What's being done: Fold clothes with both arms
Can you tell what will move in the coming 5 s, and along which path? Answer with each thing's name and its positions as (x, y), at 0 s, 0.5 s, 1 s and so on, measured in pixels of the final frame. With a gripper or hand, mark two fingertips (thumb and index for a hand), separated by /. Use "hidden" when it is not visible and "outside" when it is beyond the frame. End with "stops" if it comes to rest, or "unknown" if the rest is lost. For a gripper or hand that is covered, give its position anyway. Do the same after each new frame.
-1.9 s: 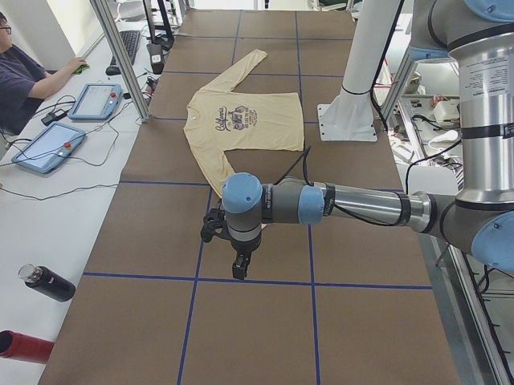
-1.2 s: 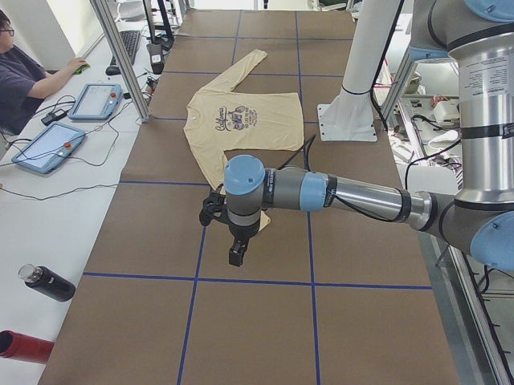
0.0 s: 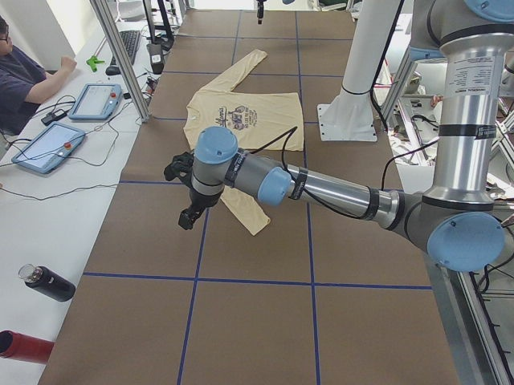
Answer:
hand on the right: (69, 59)/(76, 63) (81, 63)/(88, 68) (94, 67)/(101, 72) (100, 70)/(107, 76) (88, 69)/(94, 77) (77, 68)/(83, 76) (69, 66)/(76, 73) stops
robot's right gripper: (260, 26)/(259, 20) (259, 42)/(258, 37) (256, 50)/(256, 45) (256, 51)/(256, 48) (257, 53)/(256, 49) (257, 52)/(257, 51) (255, 49)/(255, 49) (247, 35)/(247, 35) (241, 27)/(241, 27) (231, 32)/(231, 32) (225, 51)/(225, 51)

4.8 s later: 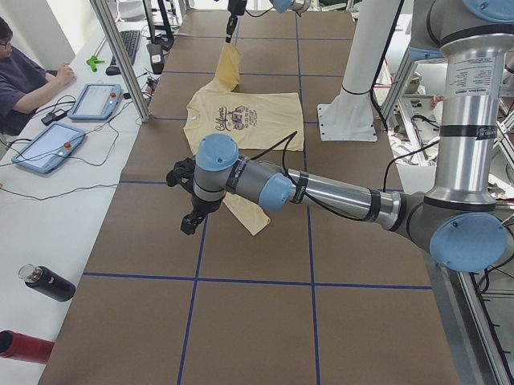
hand on the right: (67, 64)/(74, 73) (68, 65)/(74, 72) (68, 65)/(74, 72) (66, 65)/(72, 72) (61, 66)/(67, 73) (55, 67)/(62, 73) stops
robot's left gripper: (192, 231)/(212, 210) (192, 235)/(212, 214) (192, 238)/(212, 217) (192, 237)/(212, 216) (191, 235)/(211, 214) (196, 224)/(217, 207) (215, 222)/(233, 205) (237, 222)/(251, 205) (247, 221)/(261, 206) (256, 222)/(268, 209) (262, 223)/(270, 215)
robot's right gripper: (228, 43)/(228, 43) (217, 64)/(217, 64) (213, 95)/(213, 95) (207, 109)/(211, 106) (203, 106)/(214, 97) (216, 87)/(223, 77) (233, 61)/(235, 51) (244, 45)/(243, 37) (249, 39)/(247, 33) stops

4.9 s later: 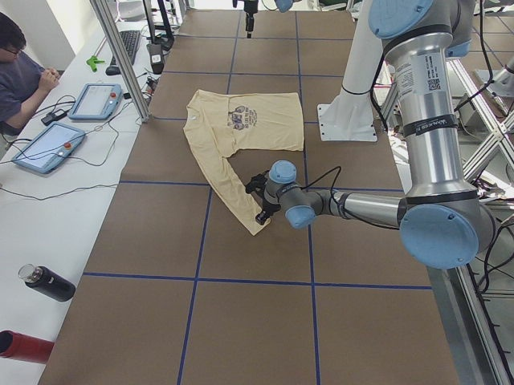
yellow long-sleeve shirt: (238, 135) (237, 134) (237, 134) (238, 129) (239, 125) (240, 123) stops
robot's left gripper: (262, 223)/(270, 215) (266, 220)/(267, 219) (251, 207)/(251, 206) (228, 145)/(229, 144) (225, 102)/(225, 101) (230, 81)/(230, 80) (238, 75)/(238, 75) (240, 76)/(241, 65) (244, 90)/(247, 77) (258, 118)/(263, 104) (279, 137)/(282, 122)
robot's right gripper: (249, 39)/(248, 33) (249, 39)/(247, 33) (249, 39)/(247, 32) (249, 39)/(247, 32) (248, 39)/(247, 32) (248, 39)/(247, 32) (248, 39)/(247, 32) (248, 39)/(247, 33) (248, 41)/(248, 35) (262, 58)/(264, 52) (281, 78)/(283, 70)

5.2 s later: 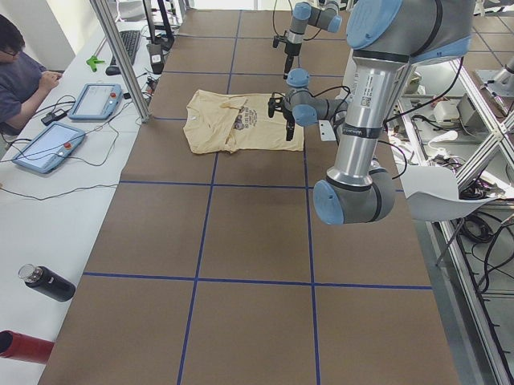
hand on the right: (55, 72)/(62, 75) (55, 72)/(62, 75) (55, 72)/(62, 75) (55, 72)/(61, 76) (53, 73)/(59, 77) (50, 74)/(57, 78) (49, 74)/(56, 79) (49, 74)/(55, 79) (46, 74)/(53, 79) (43, 74)/(50, 79) (40, 74)/(47, 78)
robot's left gripper: (288, 140)/(289, 125) (298, 148)/(298, 135) (302, 149)/(302, 140) (302, 150)/(302, 143) stops
robot's right gripper: (285, 80)/(287, 73) (287, 80)/(288, 74) (287, 81)/(288, 74) (287, 81)/(289, 74) (287, 81)/(289, 74) (288, 81)/(289, 74) (289, 83)/(290, 75) (292, 90)/(294, 82) (295, 94)/(296, 89) (296, 96)/(296, 91) (296, 98)/(296, 93)

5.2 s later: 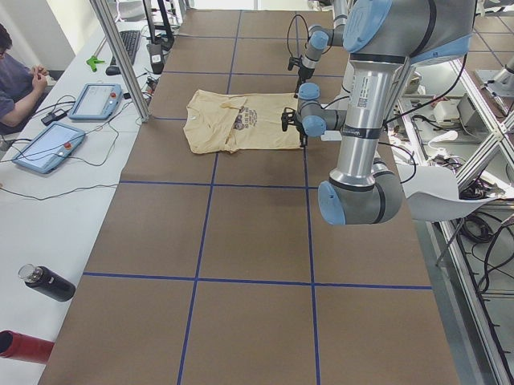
yellow long-sleeve shirt: (243, 122) (246, 119) (250, 117) (254, 117) (256, 121) (259, 124) stops
robot's left gripper: (302, 146)/(302, 146) (302, 146)/(302, 146) (307, 130)/(307, 130) (339, 101)/(339, 100) (320, 111)/(320, 111) (273, 113)/(273, 113) (256, 121)/(256, 121) (244, 140)/(244, 140) (239, 147)/(239, 147) (239, 146)/(242, 138) (254, 149)/(259, 135)
robot's right gripper: (295, 99)/(296, 94) (295, 95)/(295, 94) (299, 87)/(299, 87) (320, 72)/(320, 72) (302, 76)/(302, 76) (270, 69)/(270, 68) (254, 74)/(255, 74) (244, 87)/(244, 87) (238, 93)/(238, 92) (234, 90)/(236, 86) (233, 77)/(238, 70)

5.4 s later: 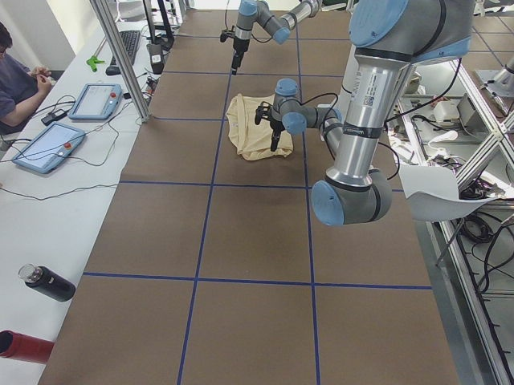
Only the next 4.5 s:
yellow long-sleeve shirt: (259, 126) (259, 126) (259, 126) (259, 126) (253, 130) (242, 135) (231, 139) (224, 142) stops
robot's left gripper: (273, 151)/(276, 136) (284, 153)/(287, 141) (287, 153)/(288, 147) (287, 149)/(287, 149) (266, 156)/(266, 156) (213, 161)/(213, 161) (185, 154)/(185, 154) (186, 157)/(195, 148) (195, 156)/(207, 144) (196, 156)/(207, 144)
robot's right gripper: (234, 76)/(238, 68) (234, 75)/(238, 68) (234, 75)/(238, 68) (234, 75)/(238, 68) (234, 76)/(238, 69) (234, 76)/(238, 69) (234, 76)/(238, 69) (233, 87)/(237, 79) (235, 111)/(240, 102) (240, 118)/(243, 113)

